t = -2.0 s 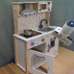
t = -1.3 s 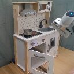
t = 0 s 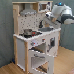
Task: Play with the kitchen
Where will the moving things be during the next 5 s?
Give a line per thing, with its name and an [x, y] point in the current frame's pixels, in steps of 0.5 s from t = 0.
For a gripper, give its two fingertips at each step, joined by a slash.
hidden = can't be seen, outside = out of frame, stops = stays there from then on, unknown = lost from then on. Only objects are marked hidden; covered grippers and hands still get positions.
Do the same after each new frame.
white robot gripper: [46, 24]/[52, 29] [44, 24]/[50, 29] [42, 24]/[49, 28] [41, 24]/[48, 27] [41, 24]/[48, 27] [40, 25]/[47, 27] [39, 25]/[47, 27] [38, 25]/[45, 28] [38, 26]/[45, 29] [39, 27]/[46, 30] [38, 26]/[45, 28]

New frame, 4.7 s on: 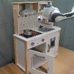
white robot gripper: [39, 28]/[47, 30] [38, 25]/[45, 28] [37, 24]/[44, 27] [36, 25]/[43, 27] [35, 23]/[41, 26] [34, 23]/[40, 26] [33, 23]/[39, 26] [31, 23]/[38, 26] [30, 24]/[36, 27] [28, 24]/[35, 27] [26, 24]/[33, 27]

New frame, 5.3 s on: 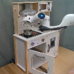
white robot gripper: [25, 24]/[32, 26] [24, 23]/[31, 26] [25, 23]/[32, 26] [26, 24]/[33, 26] [28, 24]/[35, 27] [29, 24]/[36, 27] [30, 25]/[37, 27] [30, 25]/[37, 27] [30, 26]/[37, 28] [30, 28]/[37, 29] [29, 31]/[36, 32]

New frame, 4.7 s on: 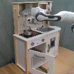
small steel pot: [28, 32] [28, 32] [28, 32] [27, 30] [29, 27] [32, 26] [35, 24] [39, 24] [41, 23] [43, 24] [44, 25]
white robot gripper: [30, 29]/[37, 30] [29, 32]/[36, 33] [29, 33]/[35, 34] [31, 31]/[32, 31] [32, 28]/[34, 29] [36, 26]/[37, 26] [39, 25]/[41, 25] [42, 24]/[44, 23] [45, 23]/[46, 23] [46, 24]/[47, 24] [48, 25]/[49, 24]

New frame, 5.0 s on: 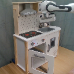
small steel pot: [44, 25] [45, 25] [46, 25] [46, 25] [46, 26] [46, 27] [47, 28] [47, 29] [46, 30] [45, 30] [45, 30]
white robot gripper: [48, 25]/[49, 24] [48, 25]/[49, 25] [49, 26]/[51, 25] [50, 26]/[51, 26] [49, 27]/[51, 27] [49, 28]/[51, 28] [50, 29]/[52, 29] [48, 30]/[51, 30] [46, 30]/[51, 31] [44, 29]/[51, 30] [45, 27]/[51, 28]

